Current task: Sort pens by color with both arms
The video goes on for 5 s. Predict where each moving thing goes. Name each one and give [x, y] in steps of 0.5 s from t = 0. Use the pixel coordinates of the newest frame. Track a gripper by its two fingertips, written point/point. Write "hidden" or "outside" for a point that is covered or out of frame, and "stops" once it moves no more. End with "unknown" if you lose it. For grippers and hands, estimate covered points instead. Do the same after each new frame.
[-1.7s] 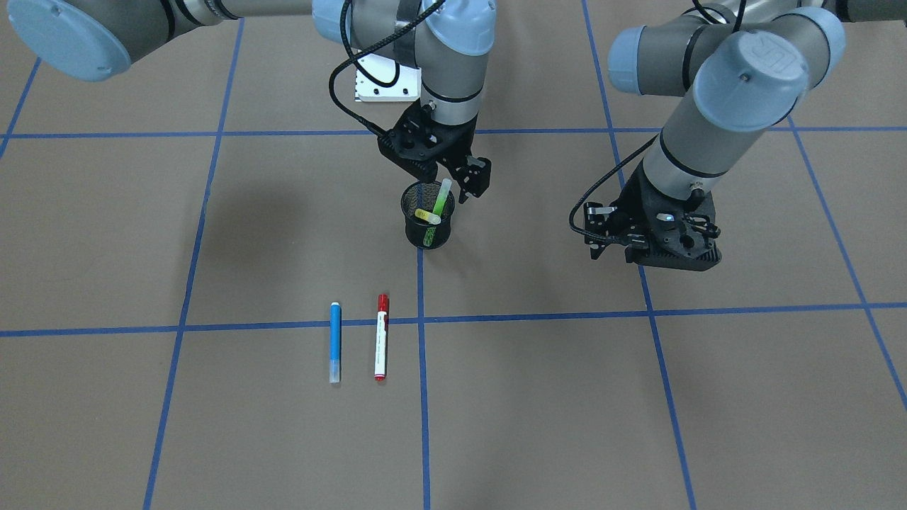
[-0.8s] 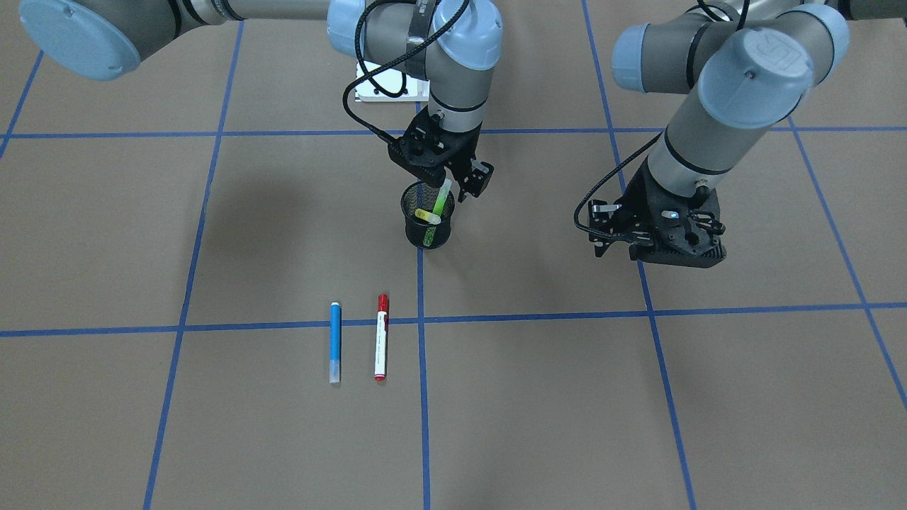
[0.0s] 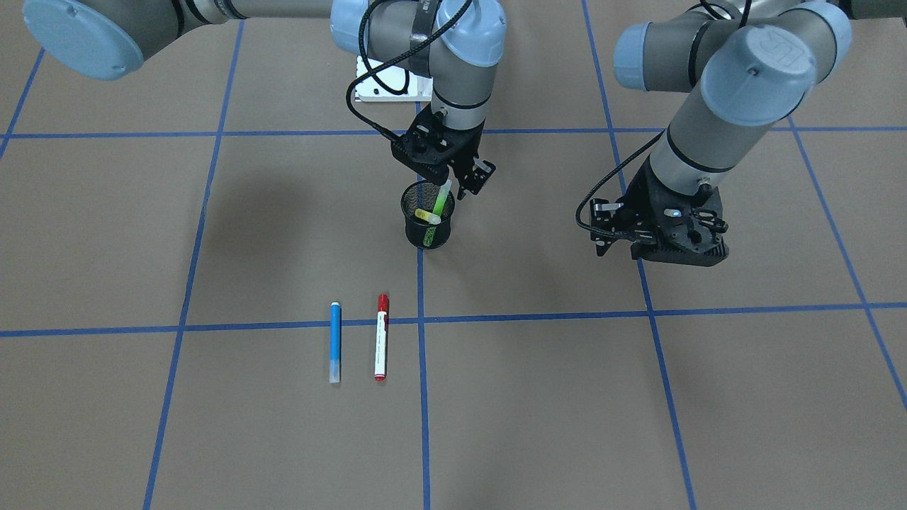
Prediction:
green highlighter pen: [438, 211] [438, 211] [438, 211] [437, 210] [432, 207] [427, 203] [429, 202] [431, 201] [433, 238] [434, 295] [425, 319]
robot's right gripper: [460, 196]/[432, 178] [455, 198]/[431, 182] [453, 196]/[435, 184] [451, 195]/[436, 185] [446, 193]/[438, 188] [441, 185]/[434, 180] [447, 165]/[438, 160] [448, 169]/[438, 165] [439, 202]/[428, 200] [440, 259]/[429, 259] [422, 306]/[411, 306]

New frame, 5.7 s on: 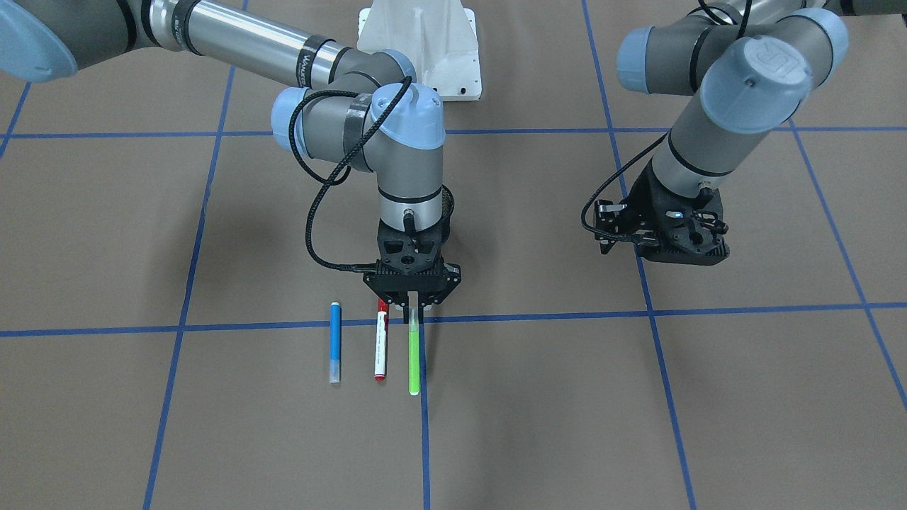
green highlighter pen: [414, 348] [404, 349] [398, 350] stops
robot's left gripper: [639, 254]/[606, 252] [639, 254]/[605, 251] [631, 252]/[597, 250] [588, 240]/[556, 238] [531, 217]/[499, 218] [487, 200]/[456, 202] [449, 215]/[418, 218] [440, 226]/[410, 230] [440, 228]/[410, 231] [442, 229]/[413, 231] [442, 223]/[412, 224]
robot's right gripper: [420, 320]/[409, 320] [434, 315]/[395, 317] [423, 304]/[364, 311] [358, 295]/[297, 305] [306, 291]/[244, 300] [276, 293]/[212, 302] stops

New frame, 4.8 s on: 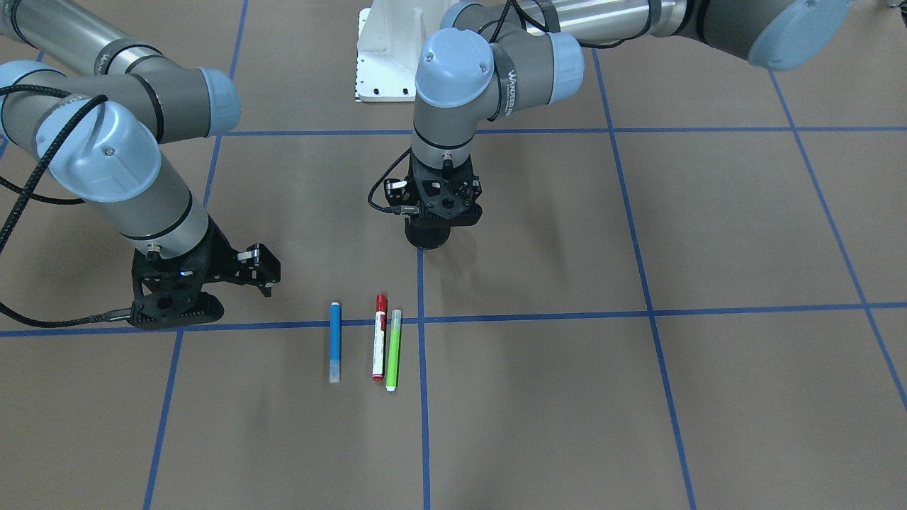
robot's left gripper: [442, 225]/[413, 226] [440, 222]/[412, 222] [438, 222]/[414, 222] [441, 224]/[417, 225] [441, 227]/[421, 227] [436, 227]/[426, 228] [435, 210]/[426, 210] [436, 198]/[425, 198] [445, 221]/[433, 221] [438, 300]/[426, 300] [450, 334]/[439, 334]

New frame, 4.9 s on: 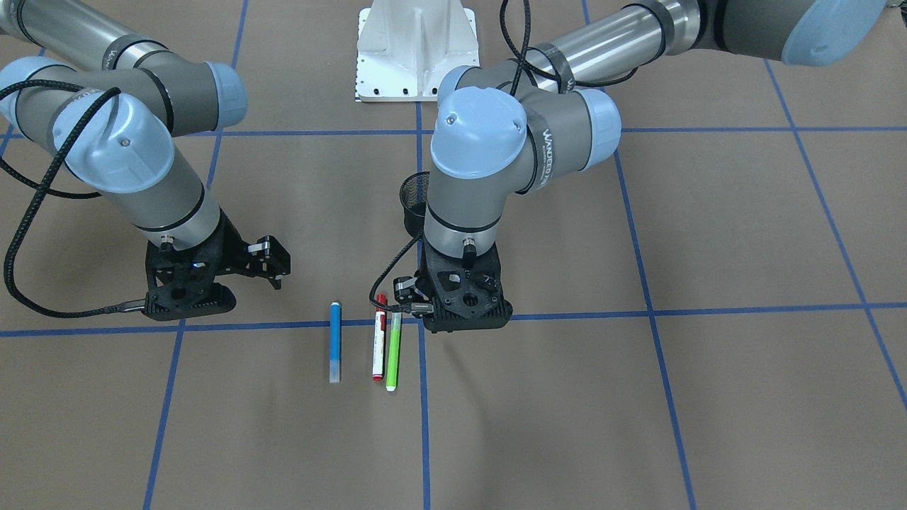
robot's left gripper: [449, 332]/[437, 333] [450, 332]/[440, 332] [442, 321]/[429, 322] [441, 318]/[422, 318] [502, 294]/[460, 294] [666, 293]/[600, 282] [855, 282]/[784, 262] outside outside outside outside
robot's right gripper: [279, 285]/[217, 294] [279, 284]/[218, 294] [279, 284]/[217, 293] [280, 283]/[218, 292] [280, 286]/[218, 295] [228, 304]/[164, 315] [101, 316]/[34, 334] outside outside outside outside

